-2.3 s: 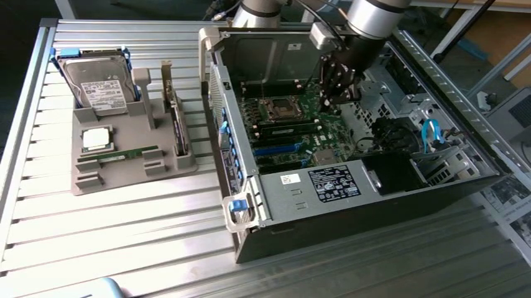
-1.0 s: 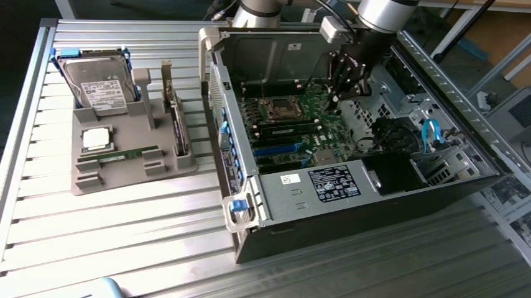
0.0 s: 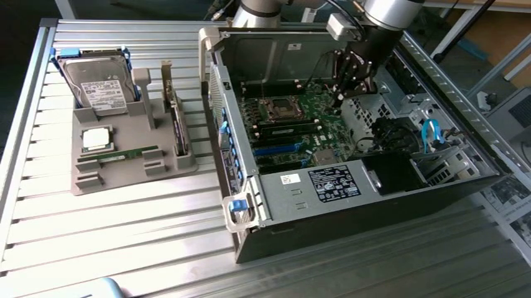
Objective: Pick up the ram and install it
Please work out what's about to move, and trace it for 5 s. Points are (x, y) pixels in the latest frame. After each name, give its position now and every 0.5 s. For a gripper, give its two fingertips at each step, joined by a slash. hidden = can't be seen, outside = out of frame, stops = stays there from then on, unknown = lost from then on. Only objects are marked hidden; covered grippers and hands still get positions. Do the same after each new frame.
gripper: (337, 105)/(337, 105) (340, 104)/(340, 104) (342, 102)/(342, 102) (344, 100)/(345, 100) (345, 100)/(345, 100) (347, 100)/(347, 100) (350, 100)/(350, 100) (350, 100)/(350, 100) (350, 100)/(350, 100) (349, 100)/(349, 100) (346, 101)/(346, 101)

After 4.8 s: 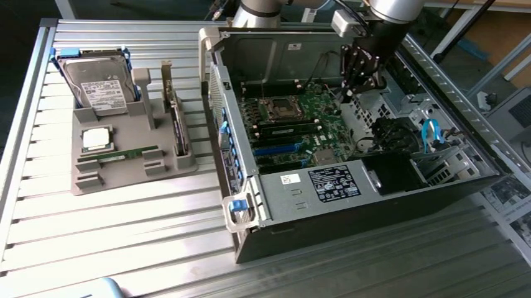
gripper: (347, 101)/(347, 101) (344, 102)/(344, 102) (339, 103)/(339, 103) (336, 104)/(336, 104) (334, 105)/(334, 106) (332, 106)/(332, 107) (331, 107)/(331, 107) stops

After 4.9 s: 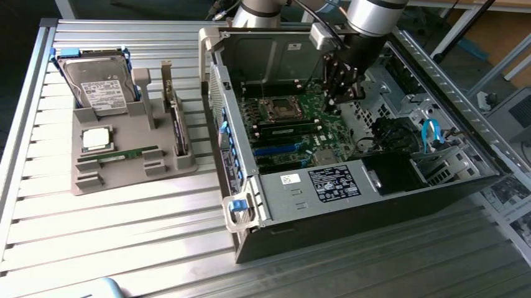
gripper: (329, 110)/(329, 110) (329, 110)/(329, 111) (328, 111)/(328, 111) (326, 111)/(326, 112) (324, 112)/(324, 112) (323, 113)/(323, 113) (323, 114)/(323, 114) (322, 116)/(322, 117) (320, 120)/(320, 121) stops

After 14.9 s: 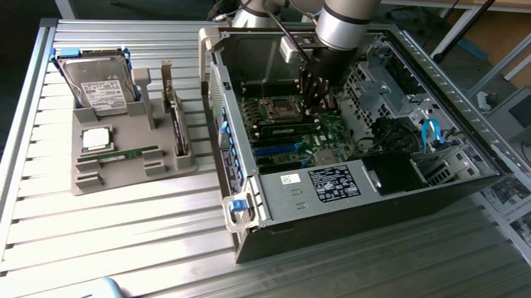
gripper: (306, 120)/(306, 120) (305, 120)/(305, 120) (304, 120)/(305, 120) (302, 120)/(303, 120) (302, 120)/(302, 120) (299, 120)/(299, 121) (295, 121)/(296, 121) (293, 121)/(293, 121) (290, 122)/(290, 122) (286, 122)/(286, 123) (281, 123)/(281, 123)

